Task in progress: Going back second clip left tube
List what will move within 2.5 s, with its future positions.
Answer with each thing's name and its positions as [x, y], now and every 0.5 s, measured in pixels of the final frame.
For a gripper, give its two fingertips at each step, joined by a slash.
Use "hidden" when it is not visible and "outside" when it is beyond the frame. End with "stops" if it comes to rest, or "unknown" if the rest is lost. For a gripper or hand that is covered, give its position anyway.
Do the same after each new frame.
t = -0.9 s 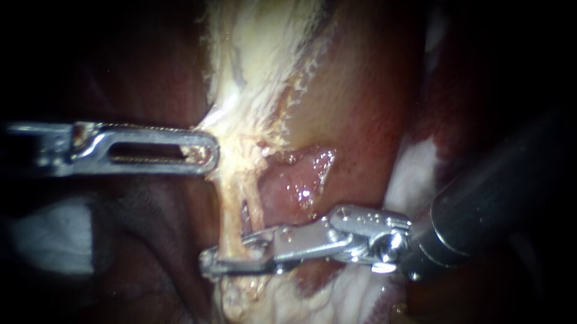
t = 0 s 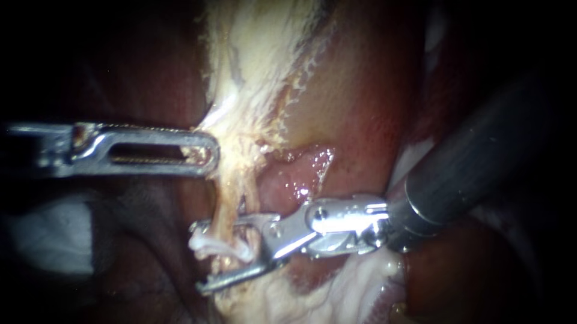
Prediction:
white surgical clip: [221, 246] [240, 248] [238, 256] [241, 256] [253, 259] [263, 259]
pale gallbladder with tubes: [252, 102] [253, 103] [252, 103] [254, 104] [268, 106] [281, 106]
left gripper: [219, 155]/[215, 148] [219, 155]/[215, 148] [215, 154]/[211, 148] [220, 156]/[216, 150] [246, 164]/[242, 158] [273, 162]/[269, 157]
right gripper: [192, 227]/[199, 289] [202, 222]/[211, 284] [274, 215]/[285, 281] [335, 176]/[344, 247] [355, 167]/[364, 240] [354, 167]/[363, 240]

